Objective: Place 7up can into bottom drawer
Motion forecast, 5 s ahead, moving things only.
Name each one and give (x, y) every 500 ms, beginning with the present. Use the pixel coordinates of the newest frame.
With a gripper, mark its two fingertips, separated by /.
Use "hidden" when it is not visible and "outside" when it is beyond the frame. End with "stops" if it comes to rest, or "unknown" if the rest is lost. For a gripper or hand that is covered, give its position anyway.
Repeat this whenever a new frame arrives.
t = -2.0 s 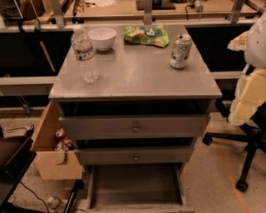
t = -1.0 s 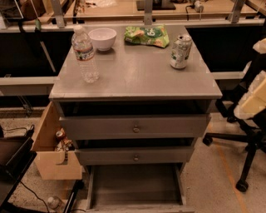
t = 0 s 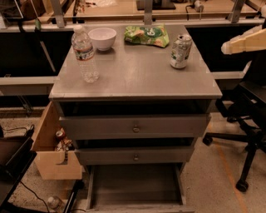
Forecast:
white gripper with yellow fingers: (224, 49)/(264, 19) (209, 49)/(247, 23) (195, 50)/(229, 27) (182, 51)/(214, 29) (173, 52)/(205, 30) (168, 51)/(199, 31) (164, 48)/(190, 32) (166, 44)/(181, 34) (167, 43)/(177, 35) (166, 43)/(177, 34) (168, 40)/(179, 30)

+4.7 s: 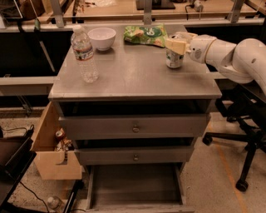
silver and green 7up can: (176, 51) (179, 48) (181, 45) (184, 53) (185, 84) (192, 101) (198, 118) (196, 121) (183, 145) (172, 168) (167, 175)
white gripper with yellow fingers: (166, 42)/(177, 34) (169, 39)/(180, 29) (172, 36)/(184, 24) (175, 46)/(186, 32) (178, 80)/(185, 64) (186, 99)/(189, 81) (195, 119)/(194, 98) (192, 122)/(192, 102) (177, 148)/(179, 127) (164, 172)/(168, 151) (160, 179)/(163, 160)

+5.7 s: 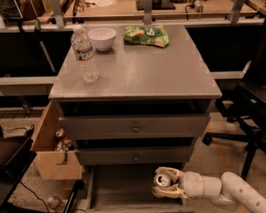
silver and green 7up can: (161, 184) (154, 183) (147, 182) (142, 181) (142, 184) (143, 187) (143, 187) (143, 185) (141, 184) stops
white gripper with yellow fingers: (154, 189)/(157, 171) (148, 188)/(150, 171) (141, 186)/(143, 171) (137, 185)/(138, 172) (137, 189)/(138, 175) (138, 192)/(140, 178) (138, 191)/(140, 178) (138, 189)/(140, 176) (136, 188)/(138, 176) stops

